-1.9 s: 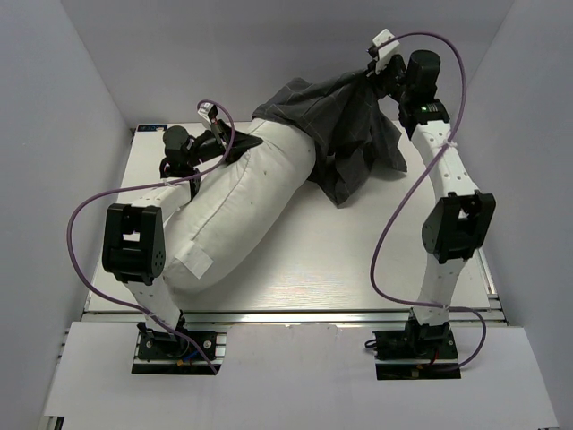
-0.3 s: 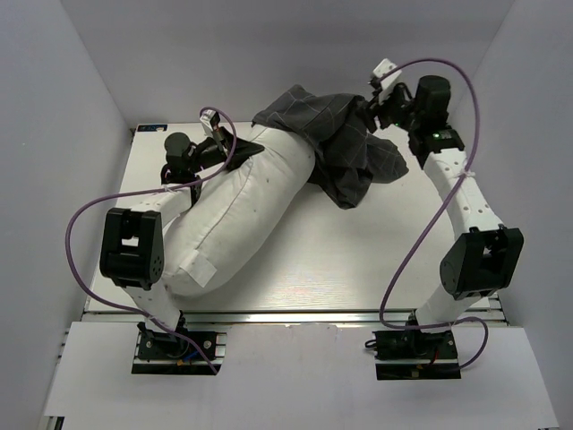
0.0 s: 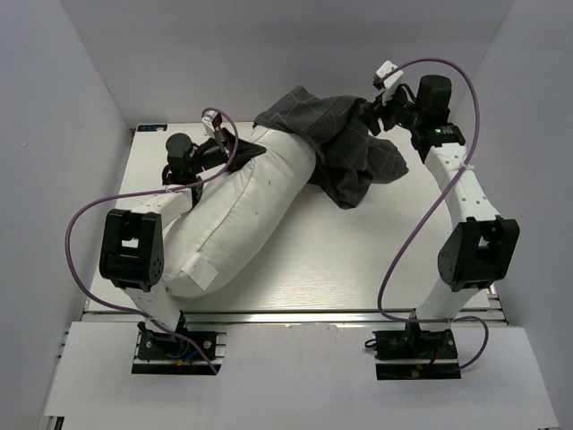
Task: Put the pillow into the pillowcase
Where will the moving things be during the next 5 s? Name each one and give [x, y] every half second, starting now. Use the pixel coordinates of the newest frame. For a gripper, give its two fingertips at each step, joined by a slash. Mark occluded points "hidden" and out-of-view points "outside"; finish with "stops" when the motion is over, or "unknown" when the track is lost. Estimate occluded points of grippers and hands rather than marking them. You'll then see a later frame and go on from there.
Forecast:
white pillow: [238, 207] [239, 208] [242, 209] [245, 208] [246, 205] [248, 201] [249, 203] [251, 210] [254, 216] [250, 220] [248, 220]
dark grey checked pillowcase: [333, 142] [337, 139] [340, 123] [339, 127] [336, 133] [337, 133] [337, 136] [339, 144] [341, 151] [336, 160] [337, 168]
robot's left gripper: [266, 150]/[266, 150] [266, 150]/[266, 150] [271, 153]/[271, 153] [277, 156]/[277, 156] [279, 152]/[279, 152] [279, 147]/[279, 147] [278, 146]/[278, 146] [277, 146]/[277, 146] [273, 143]/[273, 143] [271, 143]/[271, 143] [270, 152]/[270, 152]
robot's right gripper: [360, 116]/[376, 99] [358, 131]/[365, 126] [378, 65]/[378, 65] [374, 65]/[374, 64] [379, 92]/[397, 77] [344, 174]/[353, 158] [340, 192]/[356, 180] [336, 165]/[341, 162] [311, 160]/[311, 160] [294, 166]/[294, 166] [276, 185]/[277, 183]

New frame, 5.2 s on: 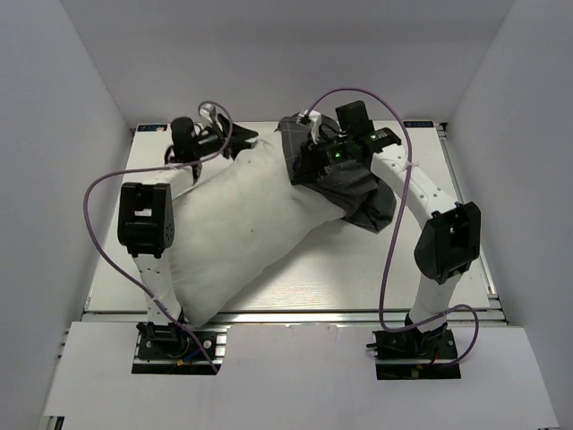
white pillow: [247, 218] [236, 216] [230, 215] [232, 212] [236, 210] [240, 206] [244, 196] [257, 191] [246, 186] [241, 188] [245, 197]
dark grey checked pillowcase: [340, 171] [335, 167] [332, 164] [331, 162] [335, 156] [342, 151] [339, 150] [343, 149] [356, 155] [367, 157] [356, 158]
robot's left gripper: [257, 145]/[257, 134] [248, 108]/[265, 107] [259, 209]/[276, 222] [260, 218]/[260, 218] [280, 191]/[280, 191] [278, 187]/[278, 187] [272, 175]/[272, 175] [278, 140]/[278, 140] [267, 146]/[267, 146] [265, 135]/[265, 135] [268, 139]/[268, 139]
robot's right gripper: [291, 182]/[296, 174] [329, 160]/[340, 142] [345, 195]/[361, 176] [344, 189]/[362, 172] [334, 191]/[353, 173] [341, 168]/[358, 154] [342, 155]/[342, 155] [306, 87]/[306, 87] [321, 148]/[321, 148] [294, 98]/[294, 98] [260, 139]/[260, 139]

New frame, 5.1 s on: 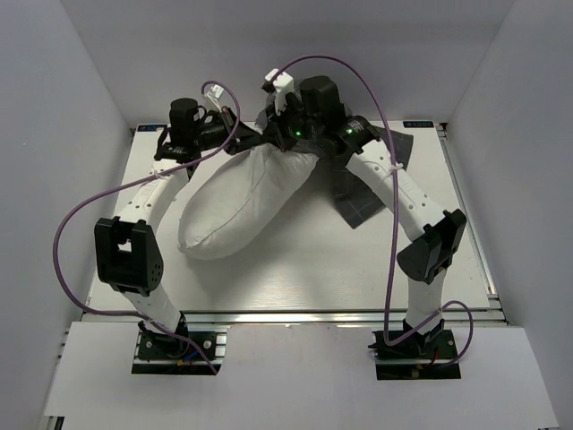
white pillow: [244, 197] [236, 181] [258, 184] [259, 167] [258, 146] [255, 137] [254, 135] [253, 135] [252, 155] [255, 167] [255, 167]
dark grey checked pillowcase: [353, 159] [349, 170] [363, 186] [367, 175] [368, 158] [364, 151] [359, 153] [357, 158] [366, 176] [370, 182] [369, 184]
robot's left gripper: [267, 139]/[267, 139] [268, 136]/[268, 136] [277, 136]/[277, 136] [252, 105]/[259, 93] [261, 121]/[280, 122] [256, 175]/[276, 185] [255, 158]/[276, 172] [256, 154]/[256, 154] [273, 164]/[273, 164] [280, 178]/[280, 178] [280, 182]/[280, 182]
robot's right gripper: [261, 138]/[261, 138] [278, 151]/[278, 151] [283, 141]/[283, 141] [285, 120]/[292, 117] [304, 93]/[326, 83] [339, 141]/[359, 127] [341, 163]/[360, 150] [343, 172]/[363, 162] [336, 145]/[360, 139] [328, 158]/[352, 150] [343, 160]/[349, 158]

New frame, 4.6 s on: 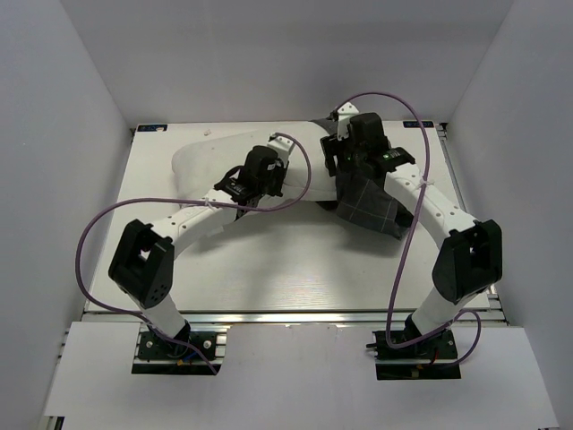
white pillow: [255, 167] [255, 167] [251, 174] [272, 223] [285, 242] [281, 234] [275, 222] [270, 219] [277, 219] [287, 221] [288, 219]
dark grey checked pillowcase: [369, 183] [369, 185] [353, 182] [340, 147] [248, 148] [249, 139] [274, 127] [292, 128] [295, 132] [302, 137] [302, 137]
robot's left gripper: [281, 179]/[281, 179] [279, 182]/[279, 182] [284, 174]/[284, 174] [296, 173]/[296, 173] [287, 177]/[287, 177] [280, 183]/[280, 183] [283, 166]/[283, 166] [273, 176]/[280, 178] [261, 170]/[274, 173] [288, 171]/[303, 177] [235, 179]/[256, 177]
robot's right gripper: [328, 164]/[349, 155] [344, 161]/[344, 161] [296, 145]/[296, 145] [287, 146]/[287, 146] [279, 166]/[279, 166] [286, 185]/[286, 185] [308, 179]/[319, 163] [334, 159]/[353, 139] [328, 137]/[349, 123] [339, 143]/[361, 130] [352, 192]/[369, 177]

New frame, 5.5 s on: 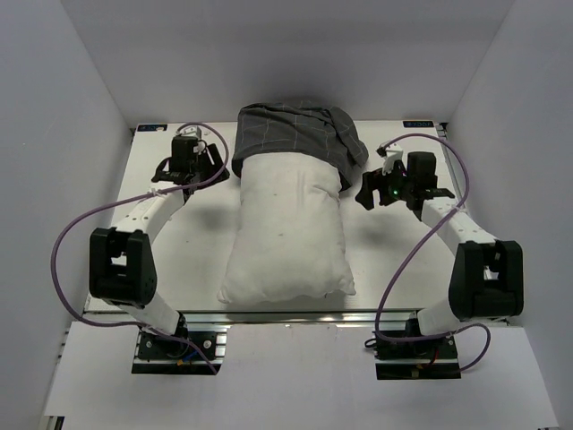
white pillow: [289, 218] [289, 218] [289, 218] [289, 218] [284, 214] [285, 203] [297, 258] [289, 208] [305, 252] [309, 256] [315, 245]
dark grey checked pillowcase: [301, 137] [301, 137] [299, 136] [297, 135] [299, 116] [300, 106] [280, 154] [290, 109] [292, 156] [285, 164] [300, 158]
robot's left gripper: [210, 180]/[229, 173] [228, 166]/[241, 163] [240, 156]/[240, 156] [241, 168]/[241, 168] [249, 152]/[249, 152] [248, 152]/[248, 152] [237, 197]/[237, 197] [248, 127]/[248, 127] [237, 215]/[237, 215] [240, 191]/[240, 191] [245, 178]/[245, 178]
robot's right gripper: [356, 198]/[377, 188] [344, 189]/[364, 182] [339, 187]/[360, 179] [349, 178]/[350, 178] [337, 172]/[337, 172] [343, 176]/[343, 176] [334, 193]/[334, 193] [333, 134]/[333, 134] [355, 180]/[355, 180] [350, 152]/[368, 137] [336, 192]/[338, 159]

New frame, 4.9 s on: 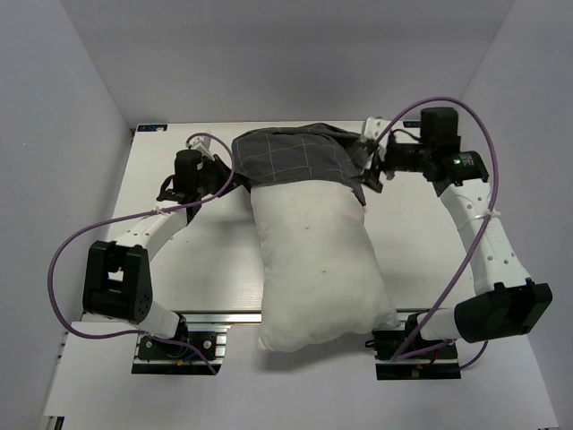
white pillow: [315, 247] [311, 233] [308, 202] [301, 170] [294, 170] [304, 164] [313, 185] [309, 196] stops
dark grey checked pillowcase: [300, 159] [301, 152] [274, 145] [219, 149] [201, 159] [207, 168] [224, 189] [220, 195] stops
robot's left gripper: [244, 179]/[244, 179] [249, 176]/[249, 176] [247, 174]/[247, 174] [251, 186]/[251, 186] [251, 160]/[251, 160] [267, 156]/[267, 156] [278, 187]/[289, 177] [263, 146]/[280, 141] [260, 173]/[280, 174] [248, 170]/[268, 174] [255, 180]/[255, 180]
robot's right gripper: [349, 178]/[357, 146] [299, 243]/[294, 212] [285, 189]/[285, 189] [298, 125]/[298, 125] [262, 150]/[262, 150] [276, 127]/[276, 127] [296, 182]/[302, 179] [322, 144]/[343, 131] [387, 159]/[410, 169] [370, 185]/[389, 195] [369, 184]/[388, 194]

